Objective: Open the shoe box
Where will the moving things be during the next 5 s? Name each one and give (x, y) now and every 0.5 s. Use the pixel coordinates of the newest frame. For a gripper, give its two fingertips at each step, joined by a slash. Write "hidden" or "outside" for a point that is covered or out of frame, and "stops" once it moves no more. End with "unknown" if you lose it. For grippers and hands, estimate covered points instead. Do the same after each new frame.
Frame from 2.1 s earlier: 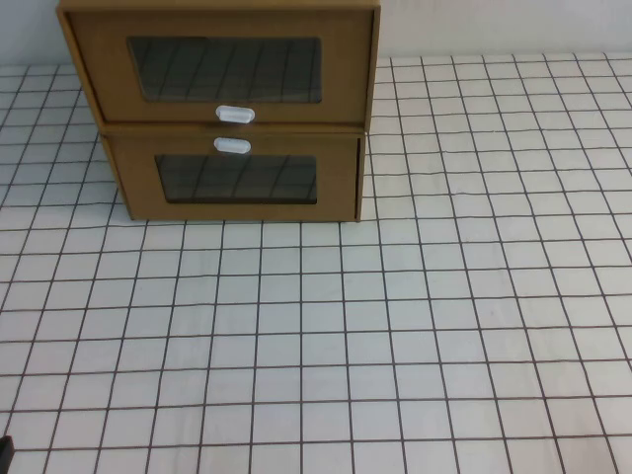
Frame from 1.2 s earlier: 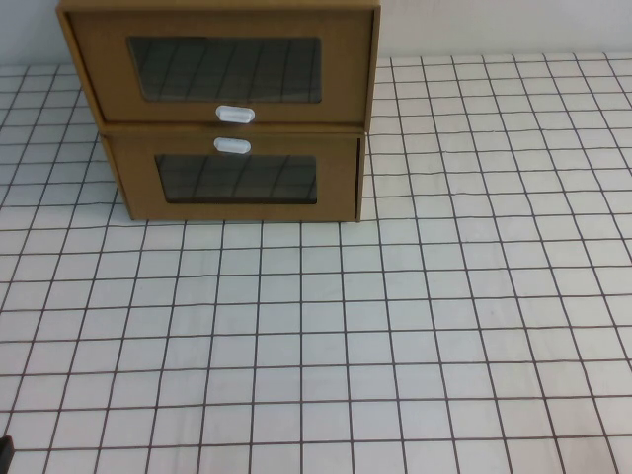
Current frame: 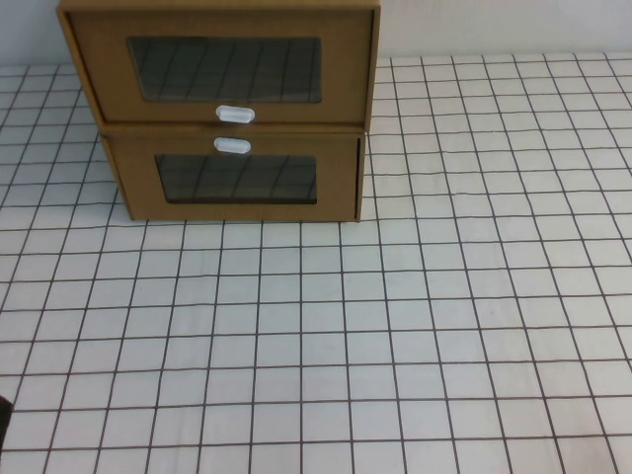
right gripper: outside outside outside outside outside outside outside outside (556, 248)/(557, 270) (487, 226)/(487, 246) (373, 189)/(370, 207)

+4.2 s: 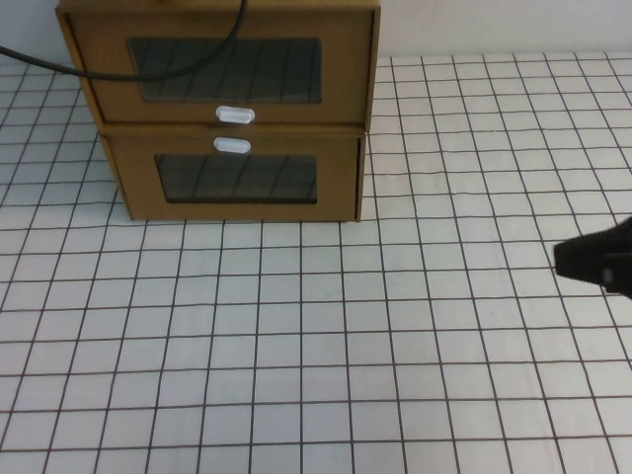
brown cardboard shoe box drawer: (227, 67) (227, 68) (228, 69) (228, 72) (230, 80) (230, 80) (230, 80) (230, 80) (231, 80) stops
right gripper: (556, 248)/(557, 270) (441, 211)/(440, 230) (327, 174)/(323, 191) (235, 137)/(229, 156) (239, 109)/(231, 141) (243, 118)/(236, 144) (237, 120)/(232, 143) (232, 117)/(229, 138) (232, 118)/(231, 135) (237, 119)/(236, 132) (241, 123)/(240, 133)

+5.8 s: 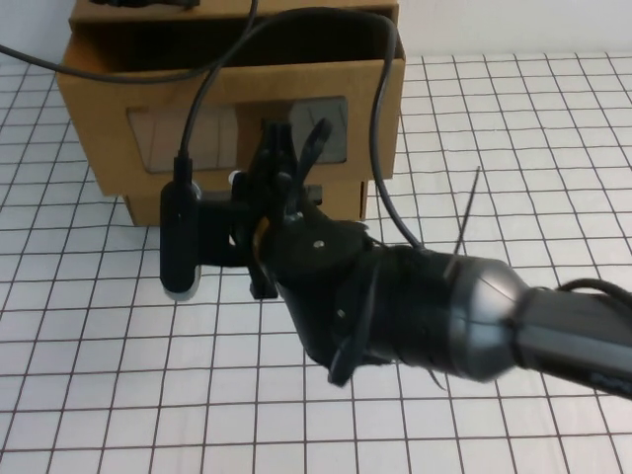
brown cardboard shoe box drawer: (234, 111) (235, 131) (235, 152) stops
left gripper: (197, 0)/(196, 4) (197, 0)/(195, 4) (196, 0)/(194, 4) (196, 0)/(194, 4) outside outside outside outside outside (17, 416)/(32, 420) (18, 418)/(34, 422)
right gripper: (242, 175)/(241, 185) (246, 223)/(245, 234) (251, 271)/(249, 283) (275, 262)/(267, 289) (331, 183)/(311, 232) outside outside outside outside outside outside

